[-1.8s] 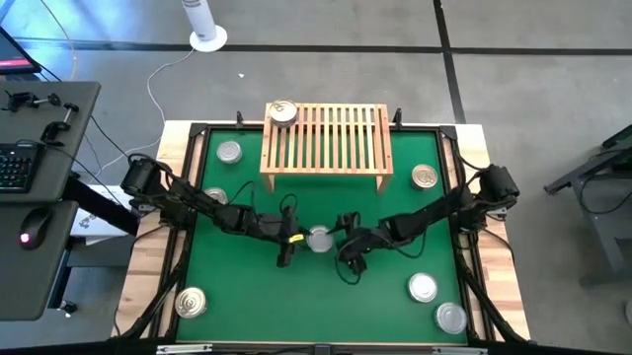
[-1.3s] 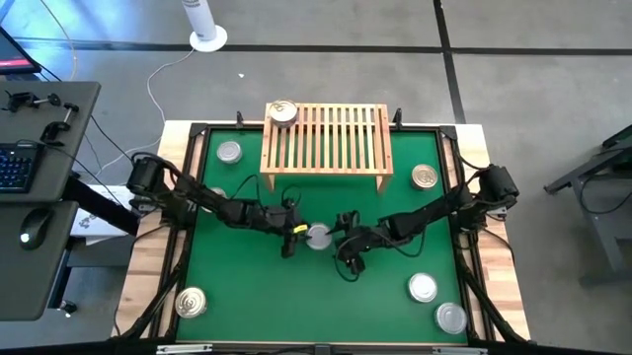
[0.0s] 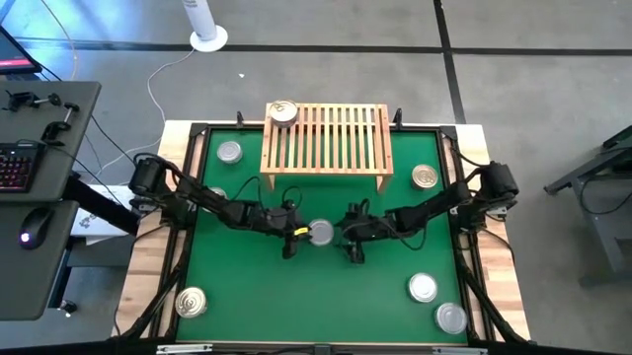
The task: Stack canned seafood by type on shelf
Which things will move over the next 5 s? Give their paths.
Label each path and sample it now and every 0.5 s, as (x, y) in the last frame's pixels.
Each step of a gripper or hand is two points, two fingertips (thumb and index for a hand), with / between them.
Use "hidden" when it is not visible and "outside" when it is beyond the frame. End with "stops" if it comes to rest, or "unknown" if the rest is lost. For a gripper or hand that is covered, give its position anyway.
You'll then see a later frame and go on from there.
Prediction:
silver can: (320, 233) (320, 233) (320, 233) (318, 232) (317, 230) (315, 190) (313, 130) (320, 110) hidden hidden hidden
human hand: outside outside outside outside outside outside outside (360, 343)/(381, 350) outside (420, 353)/(433, 345) (422, 353)/(435, 344)
robot's left gripper: (307, 234)/(307, 240) (306, 235)/(307, 241) (306, 235)/(306, 241) (306, 235)/(306, 241) (305, 225)/(306, 231) (284, 207)/(286, 214) (279, 211)/(282, 217) stops
robot's right gripper: (333, 245)/(333, 226) (334, 245)/(331, 227) (332, 243)/(325, 229) (326, 240)/(322, 229) (325, 240)/(323, 233) (318, 222)/(316, 213) (321, 134)/(319, 125) (336, 117)/(335, 108) (376, 111)/(379, 102) (377, 117)/(380, 107) (379, 122)/(381, 111)

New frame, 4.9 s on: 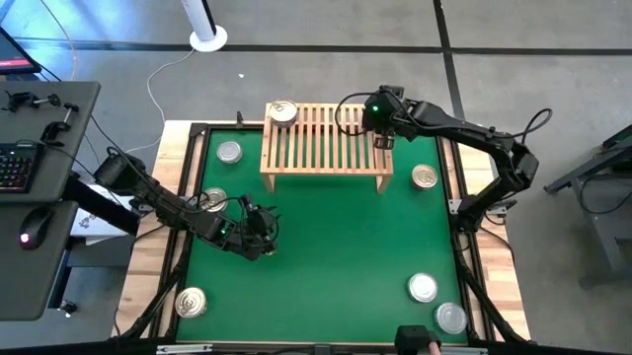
gold can with blue label: (424, 177) (424, 177) hidden hidden hidden hidden hidden hidden (335, 253) (307, 257) (307, 257)
robot's left gripper: (278, 208)/(281, 214) (278, 208)/(281, 214) (278, 208)/(281, 214) (278, 209)/(281, 215) (283, 209)/(286, 216) (283, 209)/(287, 216) (285, 216)/(288, 223) (289, 235)/(291, 243) (289, 251)/(291, 259) (286, 258)/(287, 265) (285, 254)/(288, 260)
robot's right gripper: (379, 121)/(381, 111) (382, 129)/(385, 112) (371, 128)/(377, 110) (386, 176)/(393, 164) (414, 191)/(423, 187) (422, 175)/(425, 174) (412, 193)/(412, 193) (386, 239)/(386, 239) (322, 255)/(322, 255) (321, 248)/(321, 248) (332, 262)/(330, 246)

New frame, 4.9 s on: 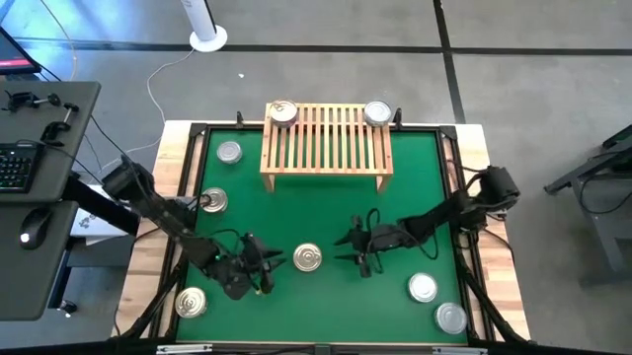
gold can with blue label: (307, 257) (308, 257) (309, 257) (304, 234) (296, 195) (287, 157) (285, 147) (283, 145) (282, 144) (277, 141) (275, 138)
robot's left gripper: (284, 253)/(287, 259) (290, 256)/(293, 262) (293, 253)/(296, 259) (276, 255)/(279, 260) (268, 252)/(271, 257) (270, 250)/(273, 256) (271, 250)/(274, 255) (271, 250)/(274, 255) (271, 249)/(274, 255) (272, 247)/(276, 252) (277, 239)/(280, 244)
robot's right gripper: (334, 258)/(333, 247) (319, 270)/(316, 246) (307, 273)/(305, 248) (313, 270)/(313, 245) (304, 258)/(305, 231) (282, 174)/(292, 150) (281, 157)/(292, 138) (281, 157)/(293, 138) (282, 157)/(293, 137) (282, 156)/(294, 135) (297, 154)/(309, 131)

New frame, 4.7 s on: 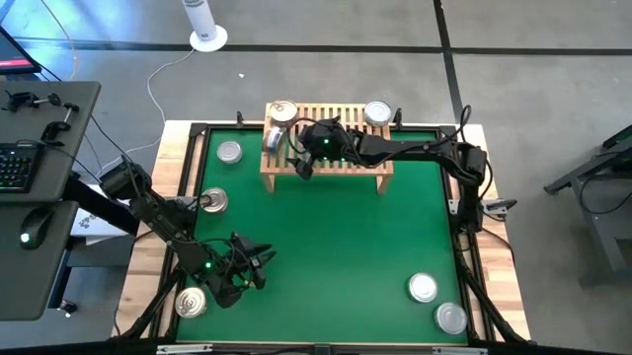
gold can with blue label: (275, 139) (275, 137) (275, 136) (275, 136) (287, 145) (292, 153) (287, 145) (282, 138) stops
robot's left gripper: (273, 247)/(276, 252) (273, 215)/(277, 220) (261, 141)/(273, 151) (261, 119)/(278, 129) (282, 127)/(296, 138) (298, 146)/(309, 158) (293, 137)/(299, 143) (290, 132)/(296, 138) (286, 146)/(290, 153) (244, 256)/(246, 258) (196, 298)/(196, 298)
robot's right gripper: (287, 158)/(298, 137) (312, 169)/(323, 143) (333, 238)/(339, 211) (336, 240)/(342, 213) (336, 240)/(342, 213) (336, 240)/(342, 213) (336, 240)/(342, 213) (336, 240)/(342, 213) (335, 244)/(341, 217) (330, 249)/(335, 223) (329, 250)/(334, 223)

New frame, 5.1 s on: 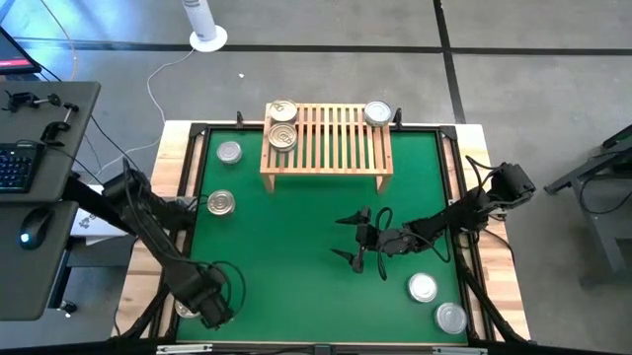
gold pull-tab can: (190, 303) (208, 305) (284, 283) (292, 275) (296, 272) stops
robot's left gripper: (194, 302)/(194, 302) (219, 297)/(219, 297) (293, 287)/(293, 287) (279, 288)/(279, 288) (284, 282)/(284, 282) (285, 280)/(285, 280) (265, 272)/(265, 272) (294, 271)/(294, 271) (308, 269)/(308, 269) stops
robot's right gripper: (329, 250)/(334, 223) (329, 250)/(334, 223) (329, 249)/(334, 223) (323, 283)/(317, 256) (301, 287)/(296, 262) (300, 285)/(296, 261) (300, 284)/(296, 259) (305, 283)/(301, 259) (311, 284)/(307, 260) (313, 281)/(310, 257) (300, 282)/(297, 258)

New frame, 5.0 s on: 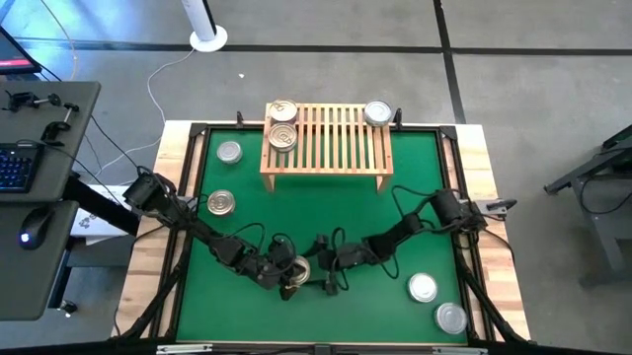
robot's left gripper: (306, 269)/(306, 269) (299, 269)/(299, 269) (276, 264)/(276, 264) (286, 262)/(286, 262) (287, 261)/(287, 261) (275, 258)/(275, 258) (284, 257)/(284, 257) (286, 257)/(286, 257) (275, 257)/(275, 257) (296, 271)/(296, 271) (295, 270)/(295, 270)

